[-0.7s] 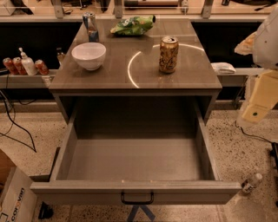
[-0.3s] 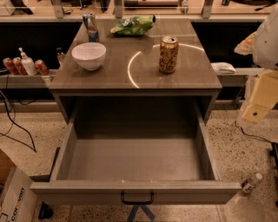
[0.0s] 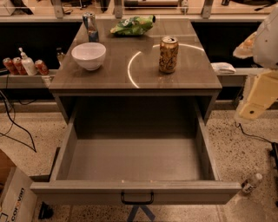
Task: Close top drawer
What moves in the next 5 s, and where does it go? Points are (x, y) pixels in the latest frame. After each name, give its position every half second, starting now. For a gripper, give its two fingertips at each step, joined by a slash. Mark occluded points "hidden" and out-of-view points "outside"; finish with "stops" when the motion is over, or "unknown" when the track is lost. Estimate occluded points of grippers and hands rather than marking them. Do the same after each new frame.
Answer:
robot gripper: (234, 54)/(238, 120) (227, 82)/(229, 110) (222, 98)/(225, 112) (220, 109)/(222, 120) (217, 121)/(220, 128) (204, 136)/(208, 145) (192, 157)/(196, 165) (191, 169)/(195, 178) (189, 180)/(192, 189) (190, 191)/(193, 198) (192, 196)/(194, 202)

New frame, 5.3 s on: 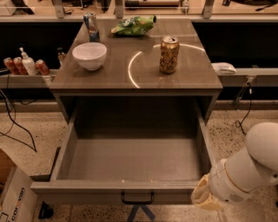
gray top drawer: (136, 153) (136, 149) (136, 144) (137, 136) (137, 129) (137, 124) (137, 124) (137, 118) (137, 113) (137, 110) (137, 108)
robot gripper: (192, 197)/(195, 203) (191, 190)/(193, 196) (190, 183)/(191, 189) (183, 175)/(184, 180) (178, 163)/(180, 168) (176, 154)/(178, 159) (176, 153)/(177, 158) (172, 145)/(173, 149) (171, 138)/(172, 142) (172, 132)/(172, 140) (172, 128)/(172, 148)

